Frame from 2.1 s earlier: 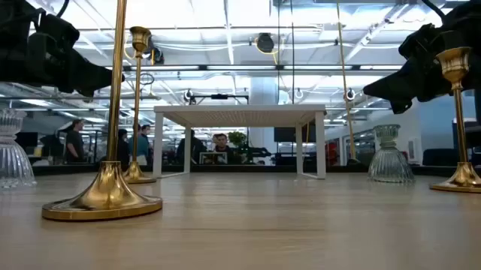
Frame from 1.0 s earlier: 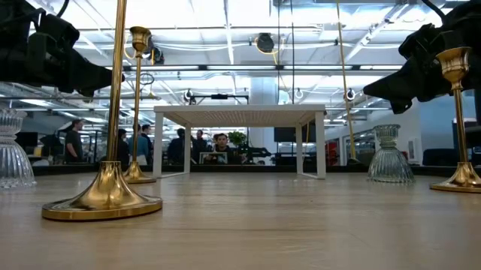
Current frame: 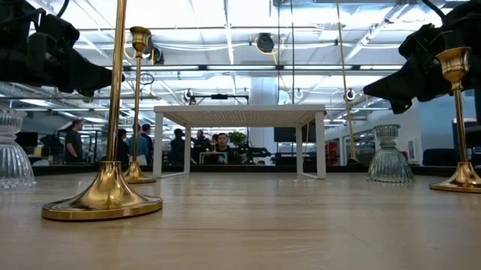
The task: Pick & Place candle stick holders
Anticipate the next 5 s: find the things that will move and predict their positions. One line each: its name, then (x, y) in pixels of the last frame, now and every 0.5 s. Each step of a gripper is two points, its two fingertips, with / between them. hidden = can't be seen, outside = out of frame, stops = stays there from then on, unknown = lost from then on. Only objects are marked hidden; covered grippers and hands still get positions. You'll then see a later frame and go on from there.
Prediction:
medium brass candlestick: (138, 105) (138, 105) (138, 105) (138, 105) (138, 105) (138, 105) (138, 105) (138, 105) (138, 105) (138, 105) (147, 74)
robot's left gripper: (125, 79)/(124, 78) (125, 78)/(124, 78) (125, 78)/(124, 78) (125, 79)/(124, 78) (125, 79)/(124, 78) (125, 78)/(124, 78) (126, 68)/(125, 67) (130, 81)/(122, 73) (143, 85)/(135, 77) (148, 86)/(145, 82) (150, 46)/(149, 45)
robot's right gripper: (366, 94)/(366, 94) (366, 94)/(366, 94) (366, 94)/(366, 94) (366, 94)/(366, 94) (366, 92)/(366, 92) (366, 90)/(366, 90) (361, 70)/(361, 70) (357, 57)/(353, 62) (354, 66)/(350, 71) stops

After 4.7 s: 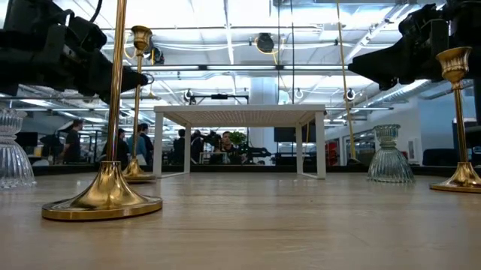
medium brass candlestick: (139, 104) (152, 54) (172, 56) (193, 59) (201, 66) stops
tall brass candlestick: (113, 89) (113, 89) (113, 89) (113, 89) (113, 89) (113, 89) (113, 89) (113, 89) (113, 89) (113, 89) (139, 78)
robot's left gripper: (148, 76)/(148, 75) (161, 13)/(160, 11) outside (207, 36)/(207, 35) (205, 61)/(206, 61) (207, 61)/(207, 60) (206, 53)/(208, 48) (187, 45)/(188, 39) (164, 55)/(150, 44) (155, 36)/(122, 20) outside
robot's right gripper: (353, 66)/(349, 71) (353, 65)/(349, 70) (353, 65)/(349, 70) (353, 65)/(349, 70) (353, 65)/(349, 70) (353, 67)/(349, 72) (354, 66)/(349, 71) (386, 41)/(361, 56) (386, 38)/(361, 54) stops

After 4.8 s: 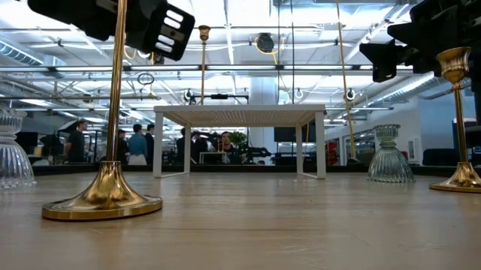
tall brass candlestick: (113, 89) (177, 62) (241, 36) (271, 19) (253, 41) (239, 54) (233, 61) (234, 65) stops
robot's left gripper: (146, 20)/(97, 0) outside outside outside (258, 17)/(258, 16) (246, 35)/(247, 35) (238, 49)/(238, 49) (246, 57)/(246, 57) (246, 59)/(247, 59) (240, 65)/(246, 63) (227, 57)/(234, 55)
robot's right gripper: (386, 36)/(361, 52) (386, 36)/(361, 52) (375, 43)/(355, 57) (373, 48)/(354, 63) stops

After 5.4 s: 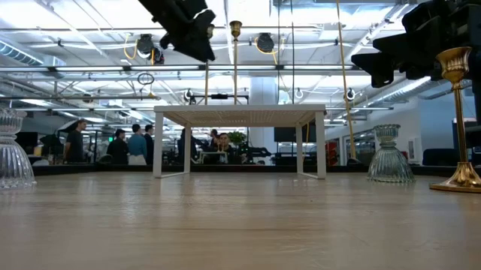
short brass candlestick: (460, 120) (460, 120) (460, 120) (460, 120) (460, 120) (460, 120) (460, 120) (457, 118) (448, 112) (391, 77) (331, 36)
robot's left gripper: (206, 62)/(213, 61) (206, 77)/(214, 78) (207, 79)/(209, 79) (209, 79)/(210, 79) (202, 84)/(210, 84) (199, 69)/(208, 68) (188, 38)/(196, 35) (185, 25)/(192, 20) (186, 17)/(192, 12) (188, 10)/(192, 4) (187, 9)/(191, 2)
robot's right gripper: (373, 48)/(353, 61) (373, 47)/(353, 62) (373, 47)/(353, 62) (373, 46)/(353, 61) (381, 42)/(357, 57) (461, 13)/(406, 37) (470, 58)/(413, 77) (467, 92)/(429, 102) (440, 104)/(436, 105) (358, 57)/(357, 58) (308, 2)/(307, 3)

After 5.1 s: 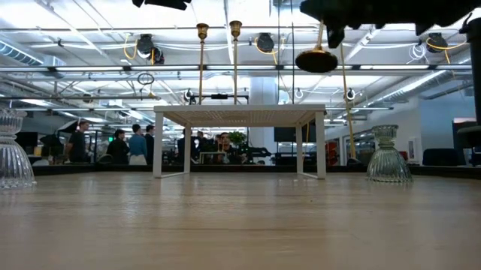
short brass candlestick: (320, 28) (308, 57) (306, 74) (293, 77) (282, 85) stops
ribbed glass candle holder: (389, 154) (389, 154) (389, 154) (389, 154) (389, 154) (389, 154) (390, 154) (391, 154) (392, 154) (385, 137) (365, 93)
robot's left gripper: (187, 9)/(191, 2) (187, 9)/(191, 2) (189, 4)/outside (189, 4)/outside (189, 5)/outside (182, 17)/(185, 11) (172, 18)/(173, 10) (169, 16)/(169, 7) (171, 13)/(172, 4) stops
robot's right gripper: (301, 8)/(301, 8) (292, 50)/(292, 50) (291, 67)/(292, 68) (278, 70)/(279, 70) (269, 83)/(269, 83) (268, 80)/(271, 84) (302, 72)/(305, 79) (345, 72)/(341, 83) (367, 116)/(362, 125) (378, 140)/(370, 147) (369, 130)/(365, 136)

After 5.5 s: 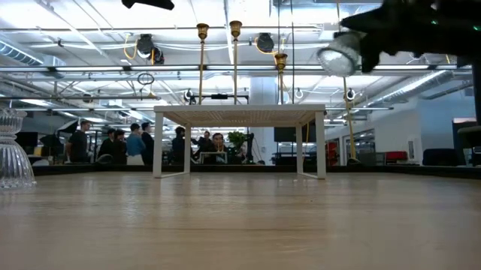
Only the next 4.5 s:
ribbed glass candle holder: (345, 49) (313, 69) (289, 84) (296, 86) stops
robot's left gripper: (175, 8)/outside outside outside outside outside (173, 6)/outside (135, 50)/(135, 45) (86, 67)/(83, 58) (43, 118)/(42, 110) (22, 122)/(19, 111)
robot's right gripper: (337, 26)/(332, 36) (280, 50)/(282, 56) (275, 76)/(278, 81) (275, 77)/(281, 84) (272, 66)/(276, 74) (275, 38)/(279, 48) (295, 12)/(292, 26) (298, 17)/(294, 30) (299, 22)/(294, 35) (299, 22)/(294, 34)

